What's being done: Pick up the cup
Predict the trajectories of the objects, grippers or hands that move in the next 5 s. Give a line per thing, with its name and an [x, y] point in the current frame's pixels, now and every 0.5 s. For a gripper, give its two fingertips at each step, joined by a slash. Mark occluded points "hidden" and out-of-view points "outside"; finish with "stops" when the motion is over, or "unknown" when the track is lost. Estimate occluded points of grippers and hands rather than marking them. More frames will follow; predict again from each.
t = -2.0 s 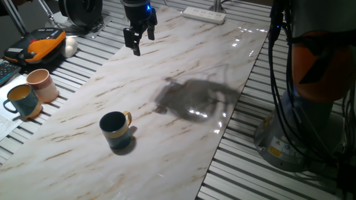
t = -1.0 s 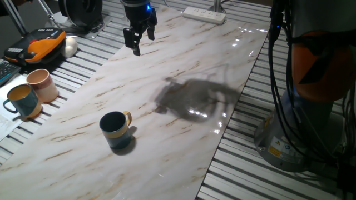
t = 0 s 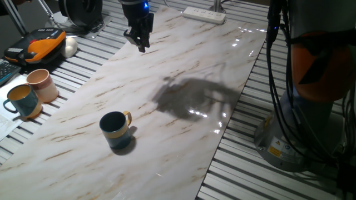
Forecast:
gripper: [142, 51]/[146, 47] [144, 49]/[144, 49] [144, 49]/[144, 49] [143, 49]/[143, 49] [143, 50]/[143, 50] [141, 53]/[141, 53] [137, 55]/[137, 55] [135, 60]/[135, 60] [134, 64]/[134, 64] [133, 64]/[133, 64] [133, 67]/[133, 67]

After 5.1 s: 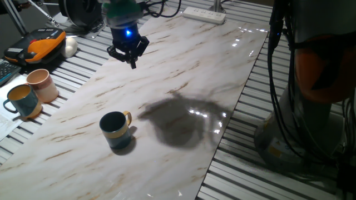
gripper: [133, 67]/[133, 67] [133, 69]/[133, 69] [134, 70]/[134, 70] [134, 74]/[134, 74] [135, 77]/[135, 77] [136, 79]/[136, 79] [135, 79]/[138, 80] [132, 80]/[140, 83] [132, 85]/[139, 87] [129, 89]/[137, 92] [129, 91]/[137, 94]

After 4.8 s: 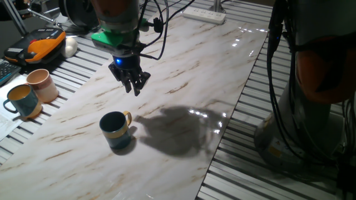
gripper: [129, 91]/[137, 94] [130, 92]/[137, 94] [131, 94]/[138, 96] [131, 94]/[139, 96] [131, 94]/[138, 97] [131, 94]/[138, 97] [130, 94]/[138, 97] [130, 94]/[138, 97] [131, 94]/[138, 96] [130, 96]/[138, 98] [129, 102]/[136, 104]

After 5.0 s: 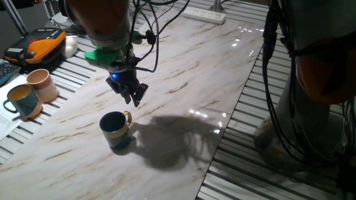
gripper: [129, 102]/[136, 104] [126, 102]/[133, 105] [122, 103]/[129, 105] [121, 103]/[128, 106] [119, 103]/[126, 105] [117, 103]/[127, 106] [116, 106]/[128, 110] [116, 107]/[128, 111] [116, 107]/[128, 112] [119, 110]/[126, 113] [119, 111]/[126, 113]

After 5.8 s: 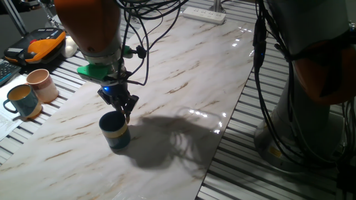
teal mug with yellow band: [115, 129] [116, 129] [117, 130] [118, 128] [119, 124] [120, 119] [122, 116] [125, 110] [130, 103] [133, 101] [136, 99]
gripper: [120, 112]/[127, 114] [121, 113]/[129, 115] [124, 113]/[129, 115] [124, 113]/[129, 114] [126, 108]/[130, 109] [126, 100]/[131, 101] [128, 99]/[133, 100] [134, 95]/[138, 96] [141, 89]/[144, 91] [145, 86]/[150, 88] [144, 86]/[148, 87]

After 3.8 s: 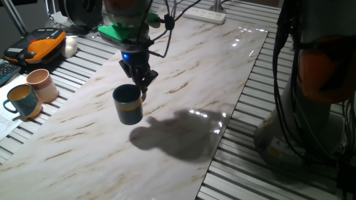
teal mug with yellow band: [128, 104] [132, 102] [135, 100] [138, 98] [137, 99] [140, 99] [143, 98] [143, 99] [143, 99] [145, 98] [146, 99]
gripper: [140, 89]/[143, 91] [144, 88]/[148, 90] [144, 87]/[148, 88] [147, 83]/[151, 85] [147, 85]/[150, 87] [148, 83]/[152, 84] [149, 82]/[153, 84] [149, 83]/[153, 84] [149, 85]/[153, 86] [151, 83]/[155, 84] [152, 83]/[156, 84]

